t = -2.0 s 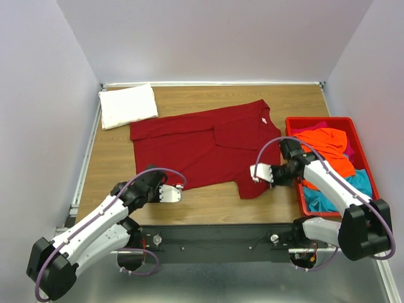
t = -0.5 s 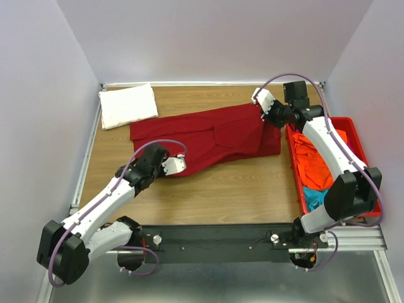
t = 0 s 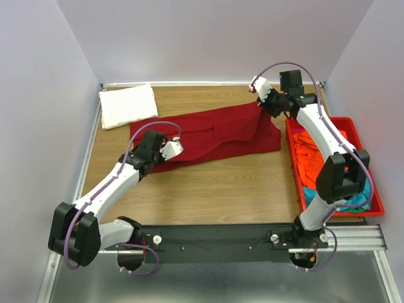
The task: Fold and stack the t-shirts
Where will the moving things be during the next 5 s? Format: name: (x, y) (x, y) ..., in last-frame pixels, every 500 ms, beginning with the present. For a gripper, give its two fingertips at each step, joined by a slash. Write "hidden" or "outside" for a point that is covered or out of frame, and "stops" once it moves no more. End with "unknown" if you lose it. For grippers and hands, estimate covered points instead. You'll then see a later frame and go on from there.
robot's left gripper: (146, 157)/(146, 157) (143, 156)/(143, 156) (142, 150)/(142, 150) (141, 149)/(141, 149) (140, 149)/(140, 149) (135, 138)/(141, 142) (109, 94)/(134, 100) (122, 113)/(147, 120) (125, 127)/(149, 134) stops
robot's right gripper: (265, 109)/(265, 109) (263, 108)/(263, 108) (261, 105)/(261, 105) (259, 103)/(259, 103) (257, 99)/(257, 99) (246, 100)/(253, 93) (252, 105)/(267, 94) (236, 125)/(245, 121) (234, 130)/(244, 130) (233, 130)/(241, 130) (235, 124)/(235, 125)

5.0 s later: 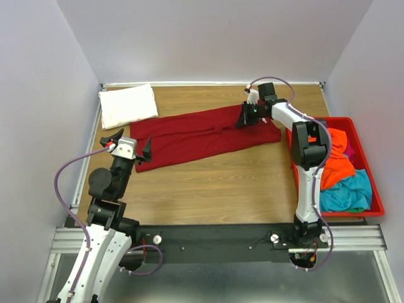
dark red t-shirt: (206, 134) (206, 134) (206, 134) (206, 134) (206, 134) (208, 142) (209, 155) (210, 162) (210, 162) (210, 162) (207, 160)
robot's left gripper: (125, 128)/(150, 135) (127, 128)/(151, 136) (123, 129)/(147, 134) (96, 136)/(123, 132) (95, 136)/(122, 133) (95, 137)/(122, 133) (111, 129)/(137, 130) (171, 104)/(185, 110) (205, 116)/(214, 120) (213, 124)/(220, 127) (209, 123)/(209, 123)
robot's right gripper: (235, 126)/(235, 126) (217, 109)/(223, 108) (213, 132)/(217, 120) (174, 174)/(171, 157) (167, 165)/(166, 152) (169, 165)/(169, 164) (200, 198)/(199, 196) (243, 165)/(248, 146) (267, 152)/(278, 142) stops

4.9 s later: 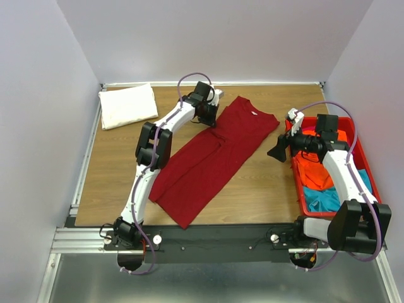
dark red t-shirt: (209, 161) (197, 155) (187, 150) (187, 150) (187, 150) (207, 150) (222, 149) stops
robot's left gripper: (213, 126)/(213, 126) (177, 113)/(180, 113) (132, 85)/(154, 88) (111, 129)/(136, 129) (111, 128)/(137, 128) (117, 126)/(142, 129) (149, 126)/(169, 137) (177, 137)/(189, 158) (195, 173)/(194, 194) (201, 188)/(195, 208) (207, 196)/(199, 213)
robot's right gripper: (268, 152)/(278, 142) (267, 154)/(277, 144) (242, 154)/(248, 145) (214, 146)/(225, 146) (213, 141)/(216, 141) (231, 141)/(231, 141) (256, 140)/(265, 137) (245, 192)/(244, 172) (240, 219)/(234, 199) (237, 204)/(235, 194) (238, 201)/(237, 196)

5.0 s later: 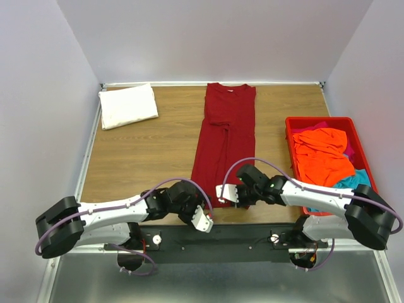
dark red t-shirt: (224, 148) (224, 148) (224, 148) (225, 147) (225, 146) (226, 143) (227, 138) (228, 132) (228, 127) (229, 122) (229, 122)
robot's left gripper: (207, 196)/(199, 213) (203, 198)/(201, 204) (205, 195)/(200, 207) (205, 200)/(202, 206) (203, 204)/(203, 204) (204, 195)/(204, 195) (208, 182)/(208, 182) (211, 155)/(211, 155) (213, 130)/(213, 130) (217, 120)/(217, 120) (213, 100)/(217, 108)
robot's right gripper: (238, 201)/(237, 196) (237, 200)/(237, 195) (237, 199)/(237, 195) (237, 195)/(237, 191) (237, 196)/(237, 192) (238, 195)/(238, 191) (241, 184)/(242, 181) (245, 162)/(245, 161) (245, 137)/(246, 136) (242, 126)/(243, 124) (240, 119)/(250, 108)

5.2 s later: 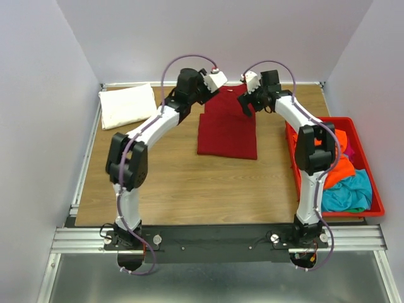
dark red t-shirt: (229, 122) (229, 122) (229, 122) (229, 122) (229, 123) (230, 138) (232, 153) (235, 145) (234, 136) (230, 128) (227, 125)
robot's left gripper: (202, 81)/(210, 91) (201, 129)/(203, 142) (211, 145)/(209, 156) (207, 147)/(204, 158) (208, 146)/(207, 149) (206, 158)/(206, 158) (212, 189)/(212, 189) (216, 151)/(216, 151) (217, 126)/(217, 126) (210, 118)/(210, 118) (206, 116)/(206, 116)
robot's right gripper: (243, 112)/(256, 101) (247, 154)/(250, 136) (248, 165)/(251, 150) (246, 160)/(250, 148) (247, 155)/(249, 151) (249, 162)/(249, 162) (260, 183)/(260, 183) (264, 152)/(264, 152) (260, 121)/(260, 121) (252, 112)/(252, 112) (247, 110)/(247, 110)

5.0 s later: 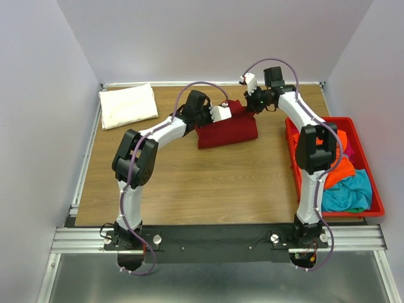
dark red t-shirt: (227, 125) (228, 130) (232, 144) (233, 148) (229, 143) (229, 137) (229, 136) (231, 137) (232, 138) (227, 136) (194, 123)
robot's left gripper: (206, 116)/(206, 116) (210, 138)/(210, 138) (216, 172)/(216, 172) (212, 155)/(212, 155) (208, 126)/(208, 126) (209, 116)/(211, 119) (184, 88)/(198, 96) (191, 127)/(204, 129) (202, 131)/(212, 132) (210, 137)/(210, 137) (178, 113)/(178, 113)
robot's right gripper: (247, 110)/(247, 110) (253, 137)/(253, 137) (264, 169)/(264, 169) (264, 151)/(264, 151) (255, 124)/(255, 124) (252, 121)/(254, 119) (255, 117)/(270, 109) (253, 147)/(263, 136) (256, 146)/(265, 135) (261, 143)/(269, 133) (262, 143)/(271, 132)

